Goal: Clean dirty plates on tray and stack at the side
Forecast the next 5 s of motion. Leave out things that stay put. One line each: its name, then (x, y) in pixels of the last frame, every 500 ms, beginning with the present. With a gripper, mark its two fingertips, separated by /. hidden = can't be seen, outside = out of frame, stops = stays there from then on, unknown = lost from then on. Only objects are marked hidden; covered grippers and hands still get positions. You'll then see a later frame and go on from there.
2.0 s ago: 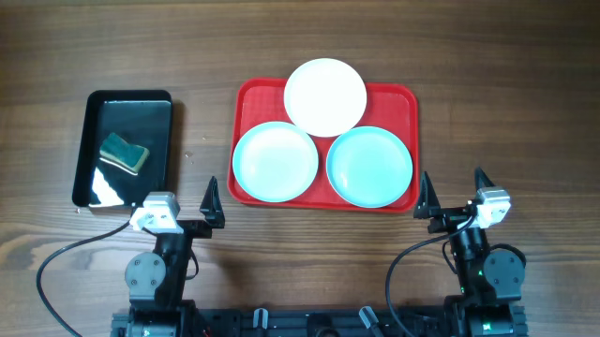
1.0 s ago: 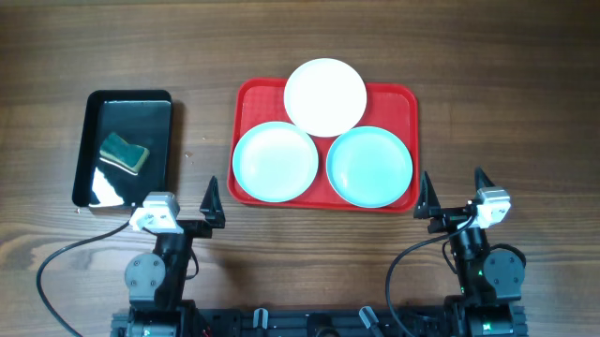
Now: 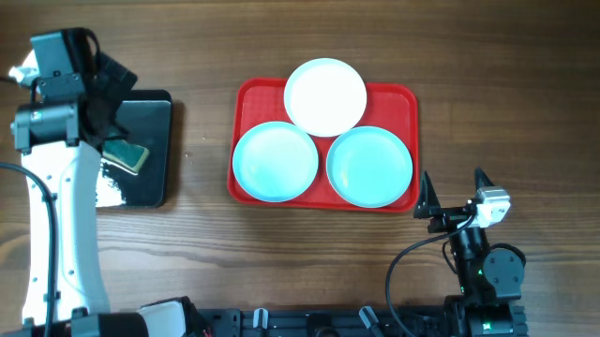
green and yellow sponge: (124, 154) (124, 154) (125, 154) (128, 153) (132, 149) (134, 147) (134, 144) (136, 143) (138, 142) (115, 117) (116, 116)
left gripper: (122, 133)/(135, 79) (114, 149)/(130, 104) (113, 159)/(133, 120) (116, 160)/(139, 125) (119, 159)/(143, 126) (121, 156)/(145, 126) (117, 153)/(137, 122) (127, 153)/(142, 130) (129, 150)/(141, 130) (107, 123)/(118, 99) (107, 125)/(118, 101)

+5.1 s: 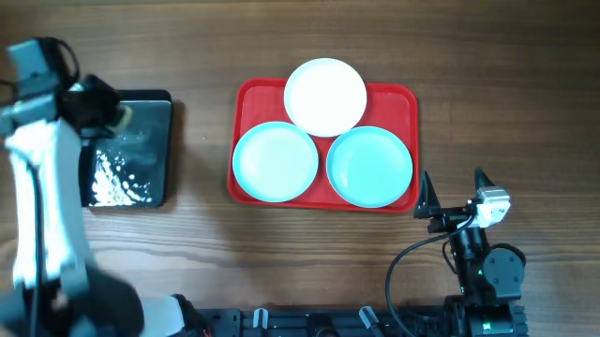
green and yellow sponge: (117, 118) (270, 157) (282, 164) (282, 162) (282, 162) (282, 162) (282, 162) (272, 163) (268, 160) (268, 159) (248, 145)
left gripper: (109, 127)/(119, 103) (269, 159)/(269, 138) (266, 148)/(269, 123) (245, 112)/(244, 78) (251, 116)/(247, 82) (258, 127)/(253, 95) (274, 155)/(271, 126) (273, 166)/(273, 143) (267, 165)/(269, 144) (266, 162)/(269, 141) (249, 148)/(250, 126)
right gripper: (425, 170)/(479, 168) (425, 170)/(479, 168) (434, 150)/(497, 141) (403, 119)/(446, 103) (328, 127)/(324, 116) (313, 149)/(308, 139) (309, 152)/(304, 146) stops

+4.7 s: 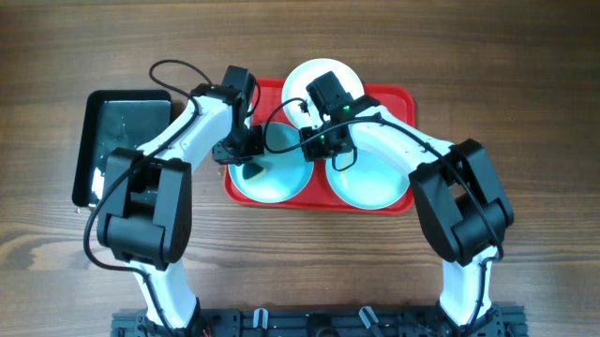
green and yellow sponge: (251, 165) (246, 131) (189, 127) (144, 126) (145, 128) (145, 128) (147, 126) (200, 129) (259, 138) (270, 139) (228, 123)
light blue plate: (271, 162) (268, 162) (259, 132) (252, 107) (431, 86) (471, 98) stops
white plate: (322, 97) (320, 98) (320, 98) (320, 98) (320, 98) (320, 98) (318, 98) (296, 121) (274, 144) (272, 146) (275, 141)
left gripper: (250, 167)/(253, 146) (248, 135)/(247, 113) (187, 132)/(192, 112) (138, 131)/(149, 111) (139, 133)/(150, 113) (140, 133)/(150, 113) (142, 131)/(151, 112) (197, 133)/(201, 113) (259, 143)/(259, 123) (269, 145)/(270, 124) (226, 130)/(227, 109)
right gripper: (306, 153)/(301, 147) (305, 153)/(300, 147) (282, 122)/(277, 114) (276, 97)/(271, 89) (468, 102)/(464, 96) (442, 96)/(436, 86) (372, 108)/(366, 99) (329, 126)/(323, 120) (311, 139)/(307, 133) (310, 140)/(305, 134) (312, 134)/(307, 128)

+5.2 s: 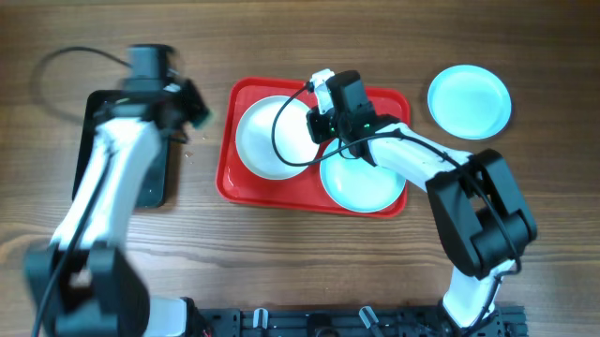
green and yellow sponge: (199, 115) (133, 134) (128, 134) (129, 137) (129, 137) (155, 130) (198, 119) (282, 131) (281, 143) (258, 139) (155, 140)
white plate: (277, 138) (295, 106) (304, 57) (470, 101) stops
turquoise plate: (363, 171) (363, 171) (363, 171) (363, 171) (363, 171) (347, 163) (321, 149) (299, 140) (294, 144) (290, 147) (292, 107)
left gripper: (197, 122)/(198, 101) (126, 139)/(136, 119) (122, 139)/(131, 119) (123, 141)/(132, 121) (123, 141)/(132, 121) (149, 135)/(155, 114) (193, 124)/(193, 103) (281, 135)/(280, 114) (279, 149)/(282, 128) (256, 144)/(260, 124) (149, 145)/(158, 124)
right gripper: (314, 129)/(309, 124) (310, 95)/(305, 85) (337, 54)/(333, 45) (505, 113)/(500, 107) (373, 145)/(367, 132) (370, 154)/(364, 145) (354, 143)/(349, 136) (337, 136)/(333, 130) (333, 138)/(328, 132) (330, 141)/(325, 135) (318, 99)/(312, 91)

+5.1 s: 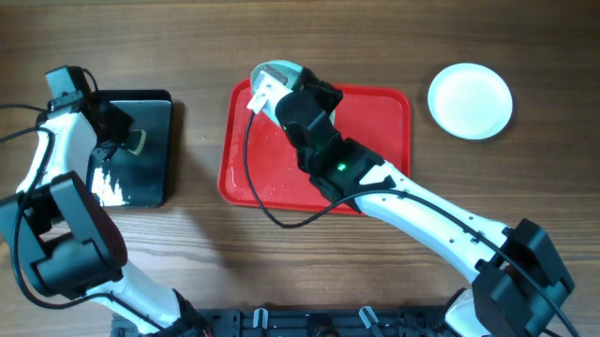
green and yellow sponge: (131, 140) (120, 146) stops
turquoise plate: (292, 96) (298, 106) (401, 95) (475, 91) (470, 100) stops
left gripper: (124, 145)/(133, 124) (109, 138)/(126, 96) (106, 137)/(125, 90) (106, 137)/(125, 90) (106, 137)/(125, 90) (106, 137)/(125, 90) (106, 137)/(125, 90) (120, 148)/(150, 115) (155, 178)/(213, 178) stops
right gripper: (315, 88)/(308, 80) (317, 95)/(310, 87) (426, 102)/(420, 94) (462, 112)/(457, 100) (396, 122)/(419, 102) (408, 142)/(467, 130) (423, 171)/(475, 168) stops

